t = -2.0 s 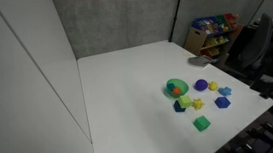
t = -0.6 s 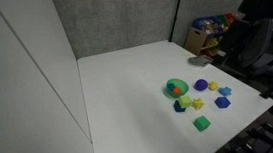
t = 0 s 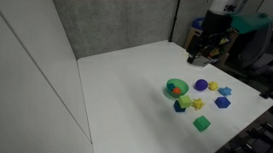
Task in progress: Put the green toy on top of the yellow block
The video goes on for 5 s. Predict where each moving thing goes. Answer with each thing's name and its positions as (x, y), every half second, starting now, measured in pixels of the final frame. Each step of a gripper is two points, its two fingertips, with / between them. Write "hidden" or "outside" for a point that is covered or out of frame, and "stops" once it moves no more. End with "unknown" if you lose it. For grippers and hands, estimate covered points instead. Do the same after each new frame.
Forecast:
gripper: (205, 57)/(191, 63) (194, 59)/(180, 63) (191, 64)/(178, 67) (190, 71)/(176, 73) (188, 74)/(175, 76) (188, 79)/(175, 81) (183, 84)/(171, 85) (179, 86)/(168, 86) (176, 87)/(168, 87) (173, 85)/(169, 85) (173, 80)/(169, 80)

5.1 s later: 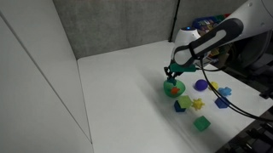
dark green toy: (171, 81) (176, 78) (182, 84) (188, 92) (189, 95) (187, 95) stops
gripper: (173, 79)/(170, 79) (178, 75)/(174, 75) (184, 81)/(180, 81) (189, 89)/(185, 91) (190, 92)/(186, 94) (187, 92)/(183, 94) (187, 92)/(181, 95) (192, 87)/(179, 92) (196, 80)/(182, 85) (205, 72)/(190, 76) (213, 58)/(198, 63)

